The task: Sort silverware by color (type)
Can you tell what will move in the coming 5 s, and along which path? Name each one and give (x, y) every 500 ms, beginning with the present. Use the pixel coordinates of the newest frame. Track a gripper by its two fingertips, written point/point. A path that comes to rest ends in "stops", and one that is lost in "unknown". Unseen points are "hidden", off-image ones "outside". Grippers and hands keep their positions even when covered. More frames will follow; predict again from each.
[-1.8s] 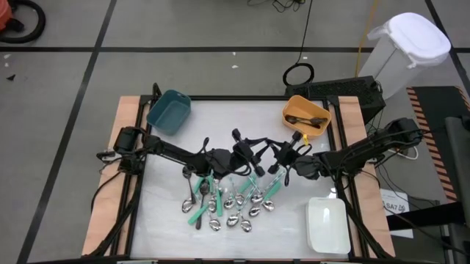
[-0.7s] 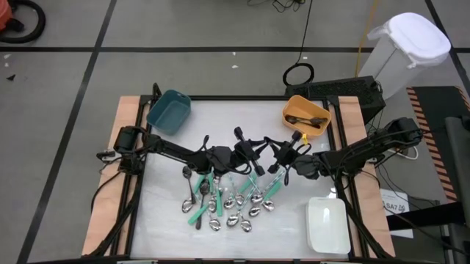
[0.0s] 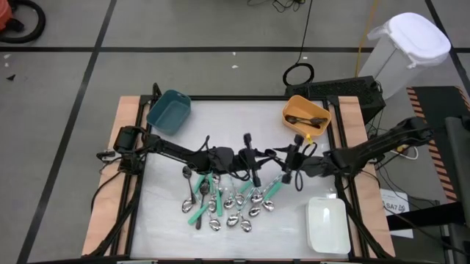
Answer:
dark spoon: (272, 156) (271, 177) (267, 196) (267, 198) (268, 197) (276, 183) (282, 157) (288, 132) (296, 121) (300, 122) (301, 123)
robot's left gripper: (277, 156)/(277, 157) (276, 180)/(276, 181) (268, 197)/(268, 197) (266, 200)/(266, 200) (270, 197)/(270, 198) (272, 180)/(270, 187) (252, 176)/(251, 182) (242, 168)/(241, 175) (237, 165)/(237, 172) (235, 169)/(235, 176) (235, 171)/(235, 177)
robot's right gripper: (270, 156)/(273, 149) (279, 183)/(277, 174) (277, 203)/(273, 196) (271, 205)/(268, 201) (271, 202)/(270, 201) (274, 188)/(274, 188) (279, 161)/(279, 160) (287, 135)/(287, 135) (297, 119)/(297, 119) (304, 117)/(304, 117) (309, 118)/(309, 118)

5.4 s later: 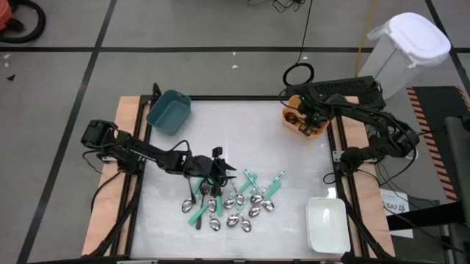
dark spoon: (190, 185) (190, 185) hidden hidden hidden hidden hidden (201, 175) (214, 168) (236, 164) (253, 168)
robot's left gripper: (237, 170)/(236, 177) (237, 170)/(237, 177) (226, 161)/(228, 167) (199, 168)/(204, 171) (188, 180)/(194, 182) (185, 182)/(191, 183) (188, 182)/(194, 183) (192, 178)/(193, 178) (215, 162)/(215, 162) (244, 159)/(244, 159) (255, 164)/(256, 164)
robot's right gripper: (309, 118)/(311, 117) (304, 120)/(308, 114) (285, 150)/(287, 143) (273, 169)/(274, 162) (272, 170)/(273, 163) (272, 176)/(273, 168) (271, 177)/(272, 169) (271, 177)/(272, 169) (266, 179)/(267, 171) (255, 187)/(254, 179) (250, 184)/(250, 175)

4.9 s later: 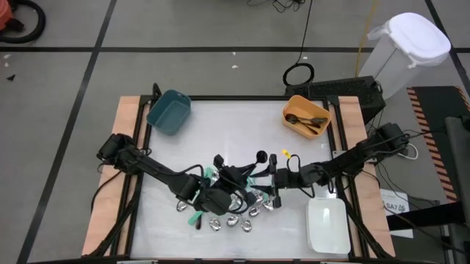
dark spoon: (252, 167) (261, 171) (262, 172) (264, 176) (272, 162) (279, 147) (285, 130) (293, 114) (299, 118) stops
robot's left gripper: (255, 164)/(255, 164) (265, 167)/(266, 167) (267, 168)/(268, 168) (267, 170)/(268, 170) (252, 170)/(257, 176) (245, 162)/(249, 168) (238, 159)/(241, 164) (250, 169)/(251, 176) (253, 171)/(254, 178) stops
robot's right gripper: (250, 184)/(250, 176) (251, 183)/(250, 174) (251, 183)/(250, 174) (250, 177)/(250, 177) (258, 167)/(258, 167) (271, 143)/(271, 143) (279, 128)/(280, 128) (296, 116)/(296, 116) (308, 119)/(308, 118) (317, 119)/(318, 119) (318, 119)/(322, 115)

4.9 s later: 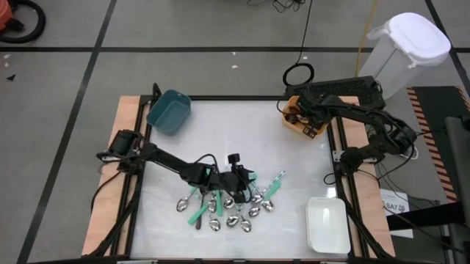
robot's left gripper: (254, 173)/(255, 179) (240, 172)/(242, 179) (228, 179)/(230, 186) (212, 180)/(215, 186) (206, 176)/(210, 187) (209, 172)/(207, 186) (207, 173)/(205, 185) (206, 172)/(204, 184) (206, 174)/(204, 187) (206, 179)/(204, 187) (207, 182)/(206, 185)
robot's right gripper: (318, 120)/(321, 117) (308, 121)/(313, 115) (296, 142)/(300, 135) (282, 167)/(284, 158) (280, 183)/(280, 174) (279, 190)/(278, 181) stops

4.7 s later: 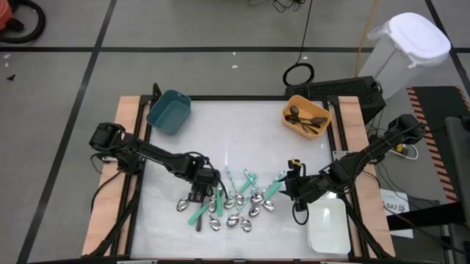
large dark spoon: (201, 208) (202, 198) (202, 189) (203, 180) hidden (224, 156) (228, 157) (233, 157) (234, 154) (235, 152) (236, 149)
mint-handled spoon: (205, 207) (204, 203) (203, 199) (202, 196) (202, 195) (202, 195) (202, 195) (202, 195) hidden hidden hidden
robot's left gripper: (206, 180)/(205, 186) (209, 184)/(209, 184) (211, 177)/(211, 177) (222, 169)/(222, 169) (232, 144)/(232, 144) (233, 143)/(233, 143) (227, 140)/(227, 140) (226, 138)/(226, 138) (227, 137)/(227, 137) (227, 138)/(230, 139) (221, 139)/(229, 144)
robot's right gripper: (278, 191)/(277, 182) (278, 191)/(277, 182) (278, 191)/(276, 182) (269, 191)/(268, 181) (246, 184)/(248, 175) (238, 170)/(241, 162) (232, 166)/(235, 157) (230, 158)/(234, 149) (230, 153)/(235, 145) (232, 149)/(233, 148) (235, 147)/(236, 146)

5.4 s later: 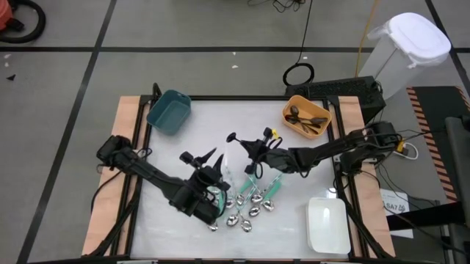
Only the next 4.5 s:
large dark spoon: (242, 143) (256, 133) (278, 126) (291, 118) (300, 117) (302, 118) stops
robot's left gripper: (217, 147)/(223, 153) (216, 156)/(222, 162) (245, 180)/(248, 188) (271, 195)/(271, 203) (266, 186)/(267, 194) (250, 175)/(251, 183) (248, 173)/(249, 181) (241, 169)/(242, 176) (236, 169)/(237, 176) (236, 172)/(236, 179)
robot's right gripper: (241, 142)/(241, 141) (255, 133)/(256, 132) (281, 128)/(282, 127) (297, 123)/(298, 122) (308, 119)/(308, 118) (311, 119)/(312, 118) (309, 120)/(310, 119) (312, 118)/(314, 115) (309, 114)/(312, 108) (285, 140)/(287, 133)

